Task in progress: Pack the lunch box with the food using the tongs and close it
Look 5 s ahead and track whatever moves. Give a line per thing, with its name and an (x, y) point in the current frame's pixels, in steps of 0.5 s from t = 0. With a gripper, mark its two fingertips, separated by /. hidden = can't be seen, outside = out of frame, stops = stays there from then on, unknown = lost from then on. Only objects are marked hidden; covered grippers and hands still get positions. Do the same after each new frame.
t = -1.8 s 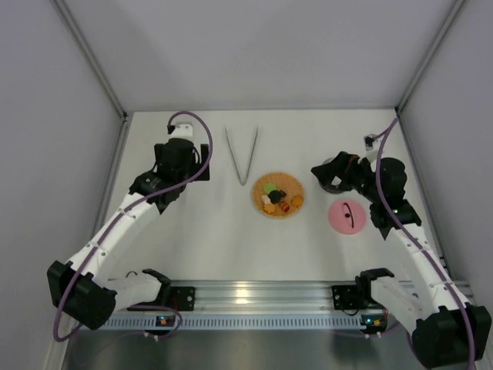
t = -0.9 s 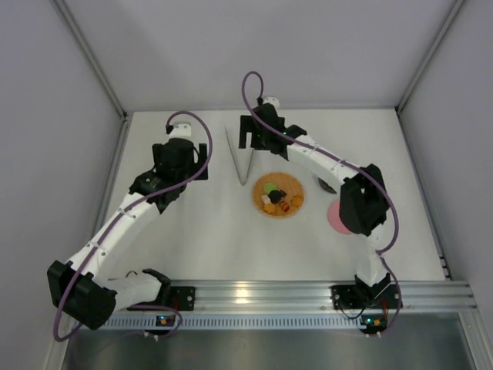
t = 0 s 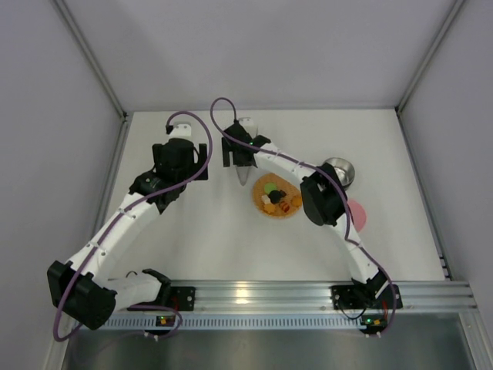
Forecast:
metal tongs: (242, 154) (244, 154) (247, 155) (250, 155) (251, 153) (251, 150) (255, 142) (259, 137) (285, 148) (308, 181) (312, 202)
left gripper: (156, 145)/(203, 144) (157, 145)/(204, 145) (158, 146)/(205, 145) (159, 146)/(205, 146) (159, 146)/(205, 146) (160, 146)/(205, 146) (160, 146)/(205, 146) (160, 147)/(205, 147) (141, 162)/(190, 159) (141, 178)/(189, 176) (143, 179)/(191, 177)
right gripper: (226, 139)/(259, 139) (229, 144)/(257, 143) (234, 147)/(258, 146) (237, 147)/(261, 146) (235, 144)/(262, 143) (236, 141)/(262, 139) (243, 136)/(264, 134) (250, 132)/(268, 130) (280, 143)/(296, 140) (308, 185)/(318, 178) (311, 207)/(321, 199)

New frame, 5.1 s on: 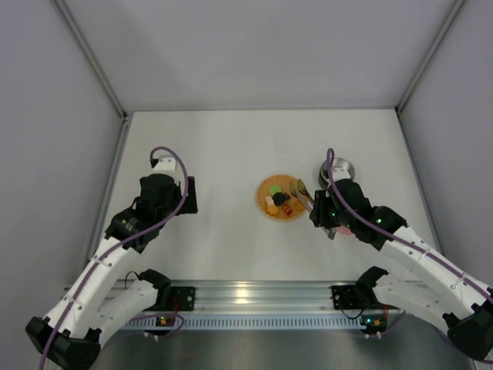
metal tongs: (313, 208) (311, 211) (309, 213) (306, 215) (303, 216) (301, 213) (300, 210) (301, 204) (300, 202) (299, 205) (299, 209)
small dark food piece: (287, 197) (287, 197) (287, 197) (286, 196) (284, 194) (282, 191) stops
right gripper: (312, 213)/(322, 205) (310, 216)/(321, 208) (308, 219)/(318, 211) (306, 220)/(315, 212) (303, 221)/(312, 213) (302, 219)/(309, 213) (301, 216)/(307, 211) (301, 210)/(308, 205) (300, 208)/(308, 202) (297, 212)/(308, 203) (299, 215)/(308, 208)

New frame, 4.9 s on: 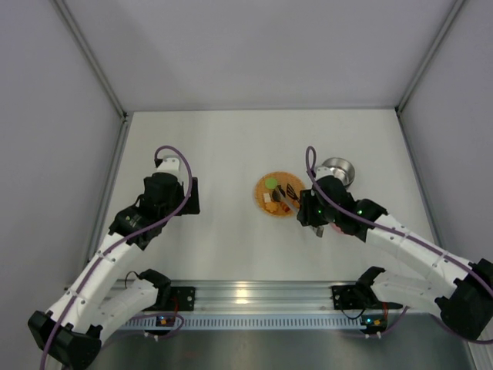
metal tongs: (299, 209) (298, 212) (300, 205) (323, 189) (343, 185) (342, 191) (339, 191) (319, 198) (302, 203) stops
black sushi roll: (278, 195) (279, 194) (282, 186) (312, 165) (337, 161) (334, 173) (331, 178) hidden hidden (330, 180) hidden
right gripper: (299, 215)/(309, 207) (298, 217)/(306, 212) (302, 212)/(309, 206) (322, 196)/(330, 192) (340, 191)/(349, 189) (338, 197)/(349, 194) (334, 197)/(347, 193) (316, 204)/(328, 198) (301, 209)/(311, 202) (297, 208)/(306, 202) (298, 206)/(306, 201)

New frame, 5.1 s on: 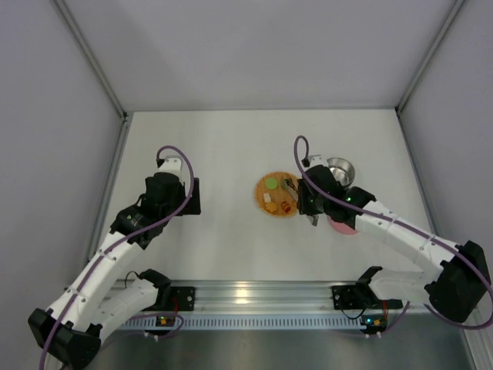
metal tongs: (300, 200) (318, 187) (346, 187) (342, 193) (332, 194) (308, 207) (305, 212) (305, 218) (307, 220) (306, 220) (307, 213)
small dark food piece: (287, 183) (307, 163) (341, 162) (336, 175) (336, 180) hidden hidden hidden hidden hidden hidden
red striped meat piece: (286, 207) (286, 207) (286, 207) (286, 207) (286, 207) (286, 207) (286, 207) (286, 207) (288, 206) (290, 204) (291, 195)
right gripper: (299, 205)/(307, 200) (316, 193)/(324, 189) (342, 193)/(352, 191) (338, 199)/(349, 196) (328, 202)/(341, 196) (306, 214)/(318, 206) (303, 219)/(314, 211) (302, 222)/(313, 215) (303, 224)/(313, 217) (303, 223)/(311, 217) (305, 217)/(312, 212)

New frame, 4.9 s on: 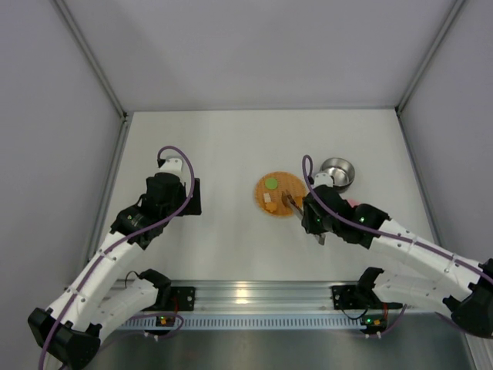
metal tongs: (305, 217) (319, 191) (344, 187) (344, 193) (329, 195) (297, 205) (289, 207) (284, 207) stops
red striped meat piece: (288, 199) (308, 168) (339, 165) (337, 176) hidden (343, 181) stops
right gripper: (303, 220)/(310, 215) (317, 197)/(325, 193) (339, 195)/(349, 191) (337, 199)/(350, 195) (324, 201)/(337, 196) (295, 212)/(306, 204) (286, 213)/(298, 205) (282, 212)/(293, 205) stops

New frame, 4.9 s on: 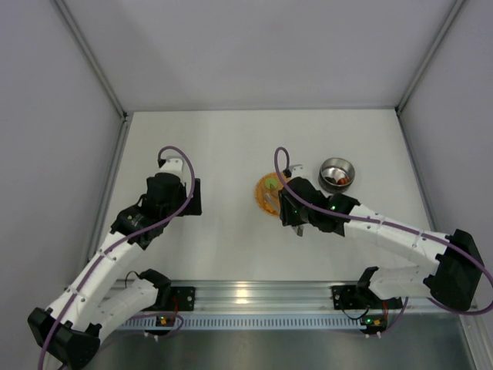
metal tongs: (284, 209) (284, 212) (290, 203) (330, 191) (339, 192) (338, 195) (317, 199) (299, 199) (289, 197) (284, 197) (283, 198)
white food block: (267, 197) (270, 197) (276, 184) (323, 170) (334, 171) (334, 176) hidden hidden (334, 180) stops
right gripper: (282, 214)/(292, 207) (282, 216)/(290, 210) (288, 207)/(296, 203) (326, 198)/(335, 195) (334, 199)/(345, 195) (333, 201)/(345, 197) (314, 206)/(326, 200) (296, 205)/(308, 198) (285, 202)/(297, 196) (281, 202)/(292, 196) (280, 202)/(291, 196)

